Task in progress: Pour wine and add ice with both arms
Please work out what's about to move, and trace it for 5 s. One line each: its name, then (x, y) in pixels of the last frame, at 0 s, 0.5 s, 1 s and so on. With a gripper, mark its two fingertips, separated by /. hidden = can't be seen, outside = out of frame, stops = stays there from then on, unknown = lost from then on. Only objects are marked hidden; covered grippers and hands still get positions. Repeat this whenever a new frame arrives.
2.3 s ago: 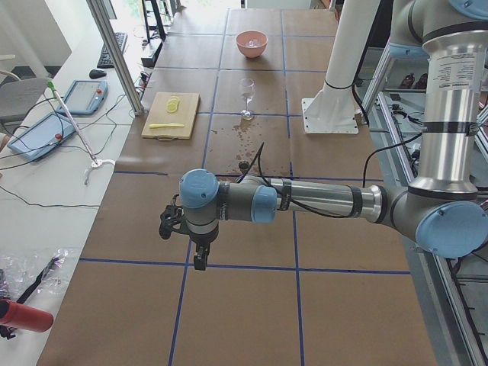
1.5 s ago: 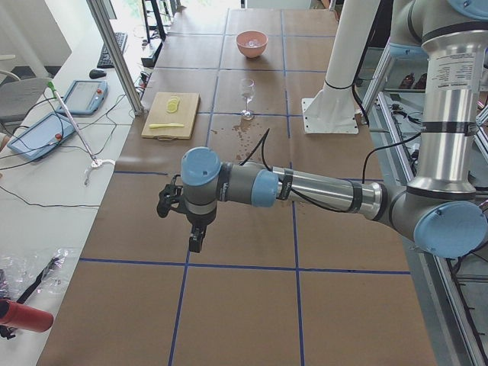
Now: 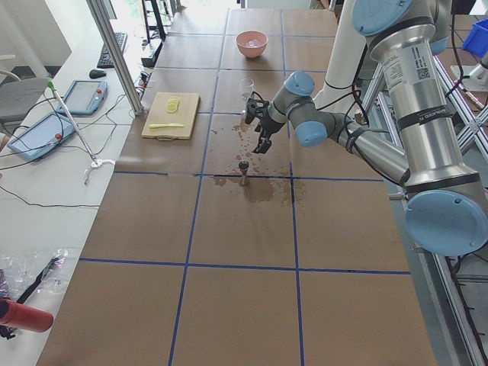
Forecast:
robot's left gripper: (256, 153)/(257, 133) (270, 156)/(268, 139) (264, 168)/(261, 150) (254, 174)/(252, 158) (250, 181)/(248, 166) (247, 180)/(245, 165) (244, 181)/(242, 167) (242, 181)/(241, 168) stops

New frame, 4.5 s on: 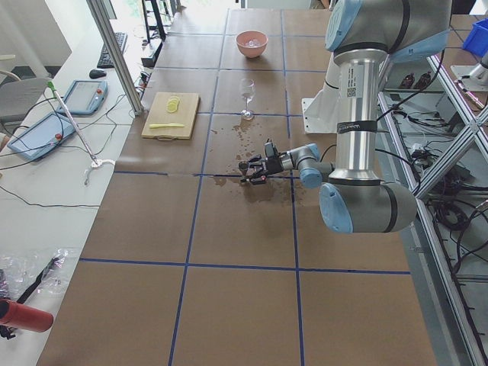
steel jigger: (244, 173) (244, 173) (242, 169) (240, 159) (235, 148) (232, 133) (231, 116) (230, 100) (230, 91) (230, 83) (233, 83)
robot's left gripper: (241, 181)/(239, 170) (239, 179)/(239, 171) (238, 177)/(238, 173) (236, 168)/(236, 164) (230, 154)/(230, 150) (223, 136)/(223, 133) (221, 121)/(222, 118) (224, 104)/(226, 102) (224, 92)/(225, 90) (224, 88)/(226, 86) (225, 86)/(228, 85)
robot's right gripper: (238, 5)/(240, 0) (238, 5)/(240, 0) (238, 5)/(240, 0) (238, 5)/(240, 1) (238, 5)/(239, 0) (235, 3)/outside (230, 8)/(233, 3) (232, 13)/(236, 8) (235, 22)/(239, 18) (241, 28)/(245, 23) (245, 31)/(249, 26)

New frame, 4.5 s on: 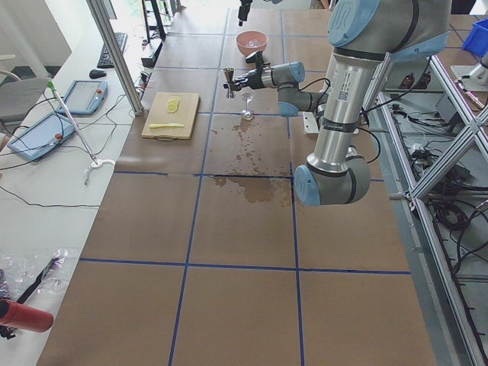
steel jigger: (230, 83) (233, 83) (236, 83) (239, 82) (241, 82) (242, 82) stops
robot's left gripper: (224, 87)/(226, 86) (226, 86)/(228, 85) (231, 89)/(233, 88) (234, 86)/(236, 85) (234, 85)/(236, 85) (236, 83)/(238, 85) (239, 85)/(240, 87) (239, 85)/(241, 87) (239, 82)/(240, 85) stops

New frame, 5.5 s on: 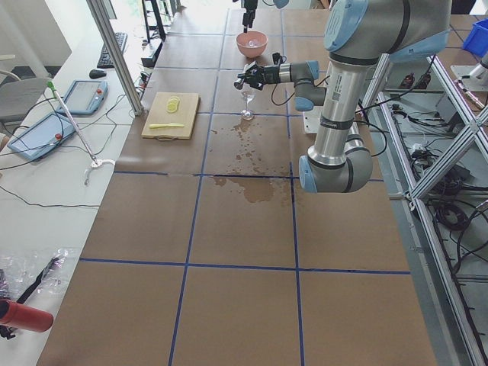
steel jigger: (245, 78) (244, 78) (244, 86) (245, 107) (246, 128) (245, 138) (243, 141) (242, 143) stops
robot's left gripper: (238, 78)/(239, 82) (238, 76)/(239, 79) (237, 81)/(238, 84) (236, 102)/(238, 105) (238, 127)/(239, 128) (240, 141)/(242, 139) (239, 143)/(241, 141) (236, 145)/(238, 142) stops
robot's right gripper: (246, 35)/(251, 31) (246, 35)/(251, 31) (246, 35)/(251, 31) (246, 35)/(251, 31) (246, 35)/(251, 30) (246, 35)/(250, 30) (245, 36)/(250, 30) (248, 41)/(251, 34) (250, 45)/(253, 37) (251, 47)/(255, 39) (251, 48)/(254, 41)

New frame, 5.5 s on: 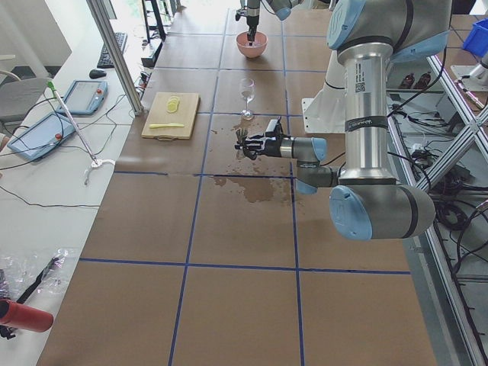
steel jigger: (241, 145) (241, 146) (241, 153) (241, 159) (242, 164) (242, 168) (242, 170) stops
clear ice cube: (251, 43) (251, 43) (250, 41) (249, 38) (248, 35) stops
robot's left gripper: (235, 146)/(237, 143) (235, 147)/(237, 143) (236, 155)/(237, 151) (237, 162)/(238, 158) (236, 168)/(237, 164) (237, 170)/(238, 166) (237, 172)/(238, 168) (237, 173)/(238, 170) (237, 175)/(239, 170) (238, 178)/(241, 167) (241, 182)/(247, 167)
robot's right gripper: (252, 48)/(254, 43) (252, 47)/(253, 45) (251, 44)/(252, 42) (250, 40)/(251, 38) (249, 38)/(250, 36) (249, 36)/(249, 34) stops

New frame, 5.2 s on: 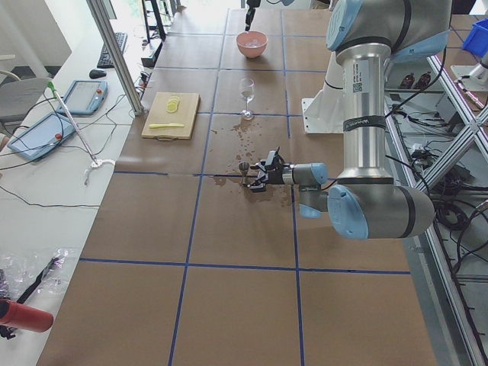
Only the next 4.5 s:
clear ice cube: (247, 32) (244, 37) (240, 42) (237, 46) (240, 57) (243, 64) (246, 70) (248, 78) (247, 93) hidden
robot's left gripper: (243, 184)/(249, 168) (249, 184)/(256, 169) (257, 185)/(265, 170) (262, 190)/(271, 174) (265, 194)/(275, 178) (273, 188)/(283, 171) (276, 177)/(286, 160) (276, 176)/(287, 158) (274, 170)/(284, 153) (250, 164)/(263, 149)
robot's right gripper: (248, 33)/(249, 32) (244, 34)/(245, 33) (241, 37)/(242, 37) (238, 47)/(240, 48) (239, 57)/(241, 58) (246, 71)/(248, 72) (249, 77)/(250, 77) (249, 78)/(250, 77) (246, 74)/(251, 74) (243, 66)/(248, 67)

